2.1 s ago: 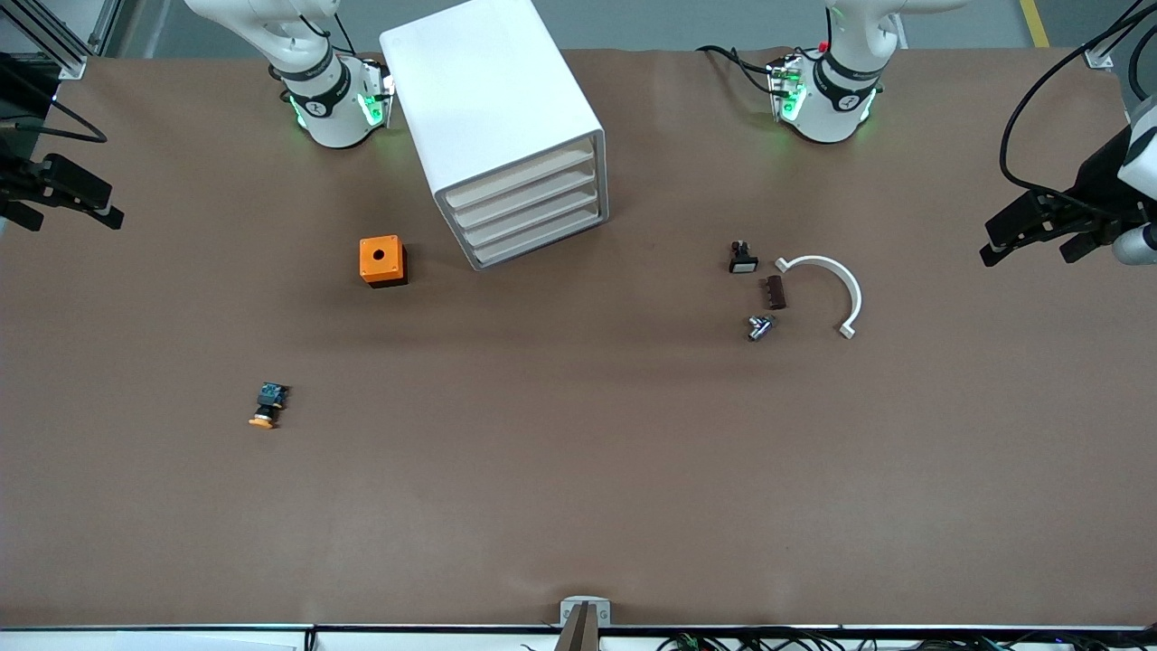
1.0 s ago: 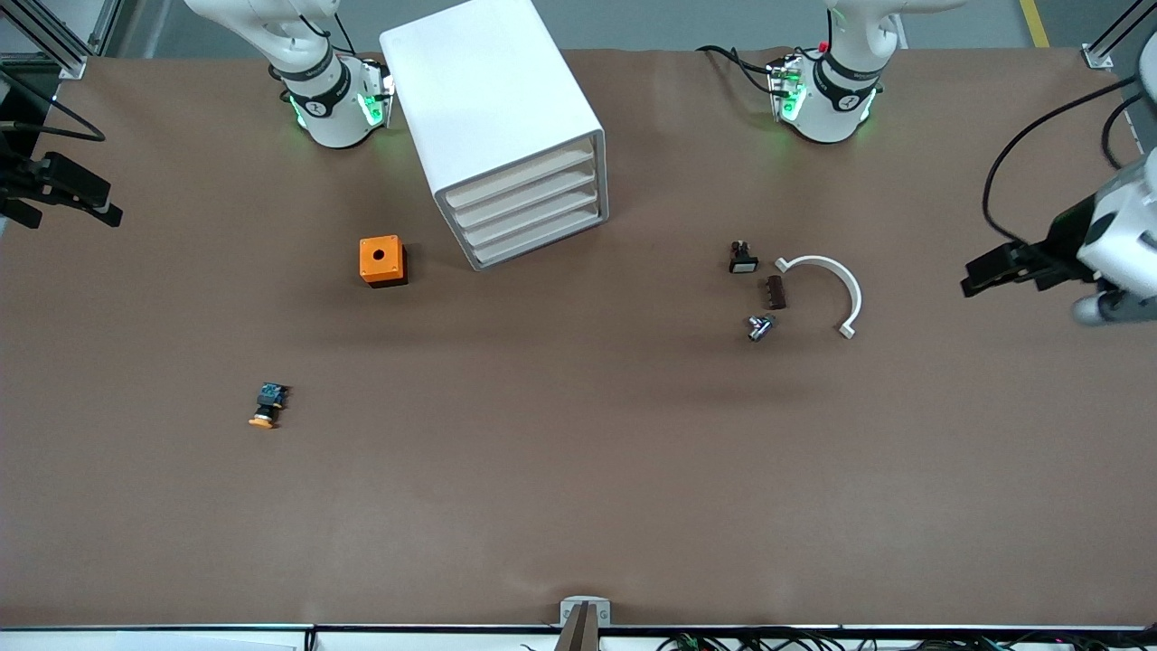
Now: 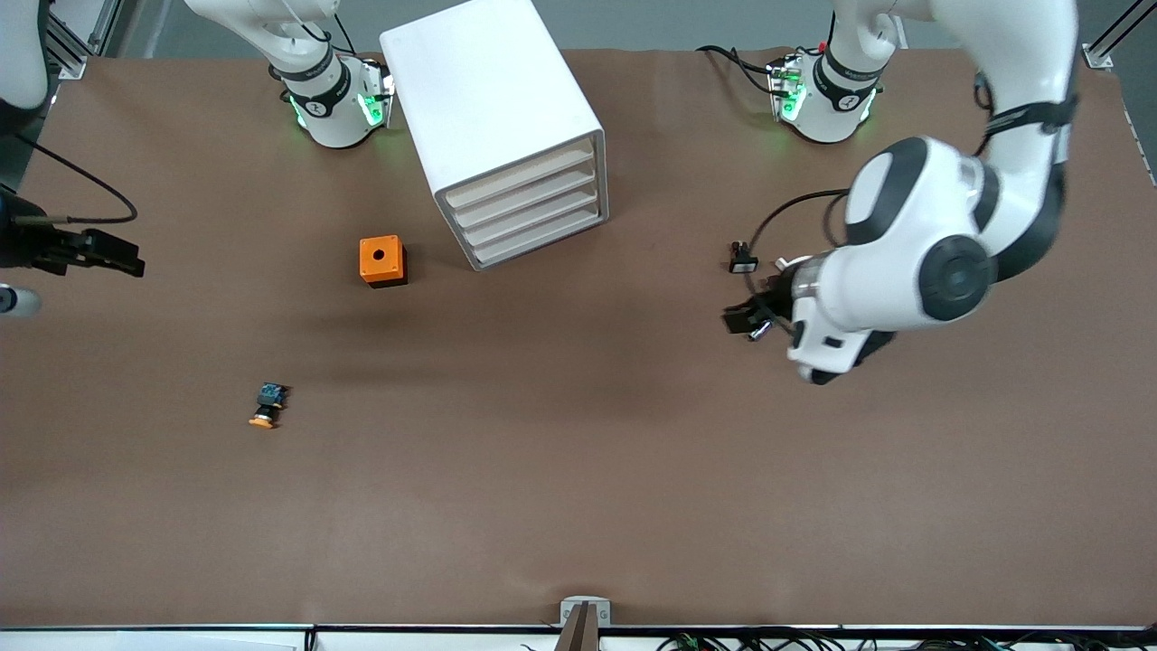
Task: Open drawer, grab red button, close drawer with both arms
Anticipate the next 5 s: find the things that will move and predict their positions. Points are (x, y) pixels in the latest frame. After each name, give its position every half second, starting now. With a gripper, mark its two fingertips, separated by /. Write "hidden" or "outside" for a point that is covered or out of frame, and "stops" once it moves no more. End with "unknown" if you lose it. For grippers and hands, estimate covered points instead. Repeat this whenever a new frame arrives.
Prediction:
white cabinet drawer: (501, 143) (501, 143) (501, 143) (501, 143) (501, 143) (501, 143) (501, 143) (501, 143) (501, 143) (512, 171) (530, 210)
red push button: hidden hidden hidden hidden hidden hidden hidden hidden hidden (551, 195) (569, 230)
robot's left gripper: (724, 314)/(772, 283) (644, 316)/(669, 265) (611, 301)/(612, 254) (594, 259)/(591, 223) (587, 220)/(586, 203) (582, 201)/(581, 184) (571, 180)/(570, 165) (570, 172)/(569, 168) (570, 173)/(570, 170) (584, 201)/(584, 198) (605, 240)/(605, 238)
robot's right gripper: (69, 269)/(140, 270) (68, 273)/(139, 277) (145, 260)/(207, 281) (260, 234)/(316, 266) (331, 223)/(382, 261) (363, 224)/(411, 263) (375, 223)/(422, 262) (397, 224)/(442, 264) (433, 228)/(474, 270) (463, 232)/(500, 275) (489, 225)/(525, 268)

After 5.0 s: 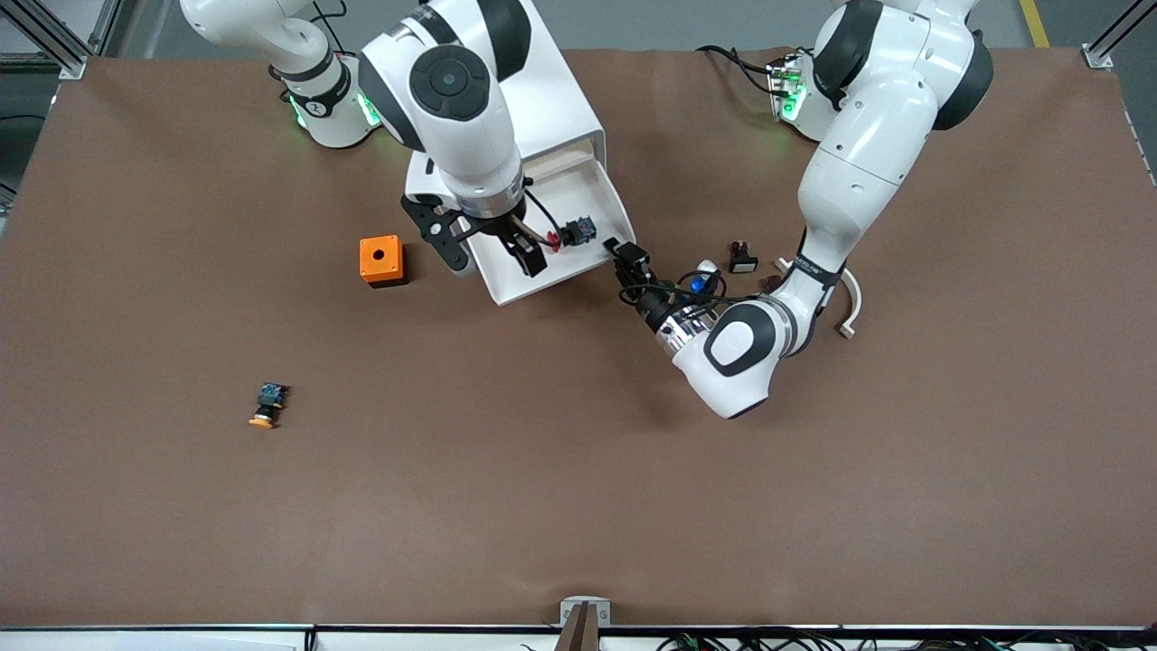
red push button: (571, 233) (573, 239) (573, 239) (573, 239) (573, 239) (573, 239) (573, 239) (573, 239) (573, 239) (572, 241) (553, 252)
robot's left gripper: (606, 242)/(606, 239) (601, 261)/(603, 247) (613, 306)/(631, 265) (623, 332)/(651, 287) (624, 358)/(657, 318) (643, 387)/(680, 351) (645, 398)/(687, 367) (658, 404)/(703, 374) stops
robot's right gripper: (493, 225)/(529, 268) (533, 229)/(565, 271) (554, 224)/(584, 265) (564, 221)/(595, 260) (564, 220)/(595, 259) (564, 221)/(594, 259) (560, 218)/(589, 256) (560, 219)/(588, 255) (562, 221)/(587, 255) (567, 231)/(582, 250) (553, 238)/(567, 258)

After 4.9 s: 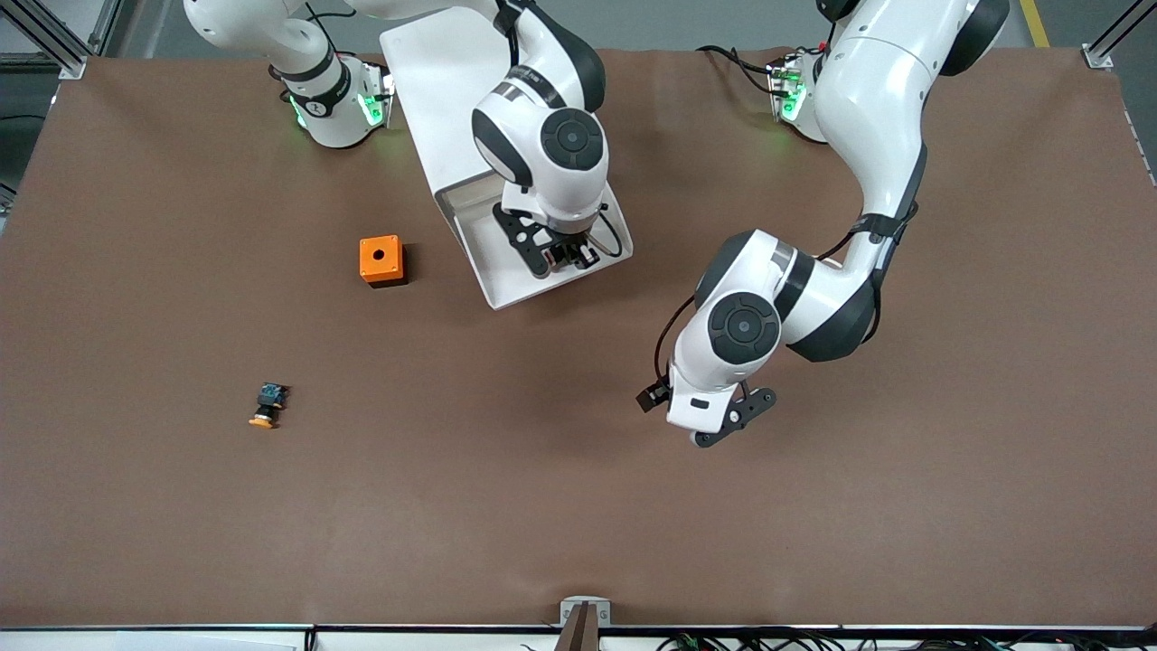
white cabinet drawer: (533, 217) (533, 217) (533, 217) (533, 217) (525, 199) (511, 168) (502, 145) stops
red push button: (566, 251) (500, 257) (390, 273) (318, 327) (288, 372) (283, 400) (291, 408) (305, 407) (320, 402) (325, 404) (329, 405)
robot's left gripper: (653, 399)/(698, 370) (646, 394)/(692, 367) (594, 354)/(642, 333) (556, 318)/(605, 303) (533, 295)/(581, 280) (504, 252)/(551, 240) (491, 228)/(537, 215) (489, 225)/(535, 211) (495, 251)/(542, 234) (560, 320)/(606, 293) (624, 350)/(670, 319)
robot's right gripper: (559, 238)/(573, 257) (498, 237)/(515, 257) (387, 246)/(410, 264) (314, 308)/(340, 318) (273, 363)/(298, 369) (282, 386)/(306, 390) (280, 400)/(303, 403) (298, 400)/(320, 403) (310, 394)/(332, 396) stops

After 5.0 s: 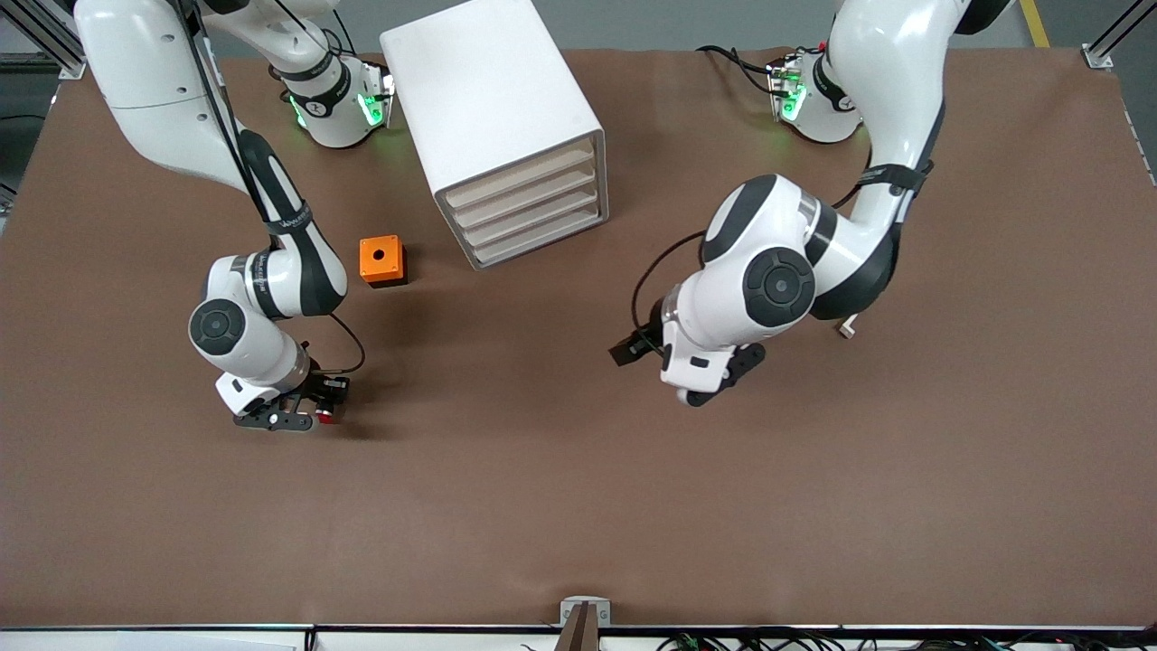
robot's left gripper: (619, 349)/(664, 319) (742, 347)/(797, 322) (880, 291)/(942, 279) (909, 291)/(969, 281) (937, 297)/(999, 288) (960, 298)/(1024, 288) (987, 288)/(1054, 279) (1005, 270)/(1076, 260) stops
robot's right gripper: (316, 397)/(338, 399) (317, 401)/(339, 402) (302, 399)/(348, 402) (293, 395)/(341, 398) (261, 370)/(314, 374) (210, 330)/(269, 334) (152, 280)/(218, 285) (119, 270)/(189, 272) (95, 265)/(168, 266) (78, 266)/(153, 269) (47, 247)/(122, 251)

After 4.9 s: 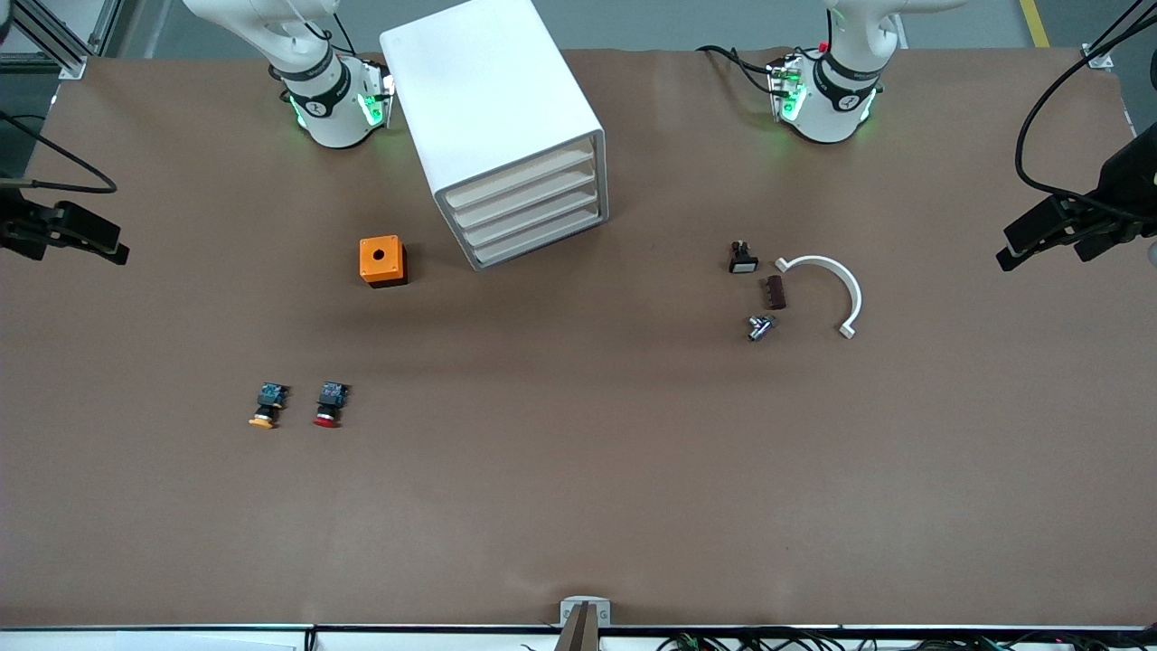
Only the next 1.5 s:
robot's right gripper: (47, 253)/(124, 257) (56, 233)/(131, 236) (57, 213)/(132, 215) (62, 194)/(135, 197)

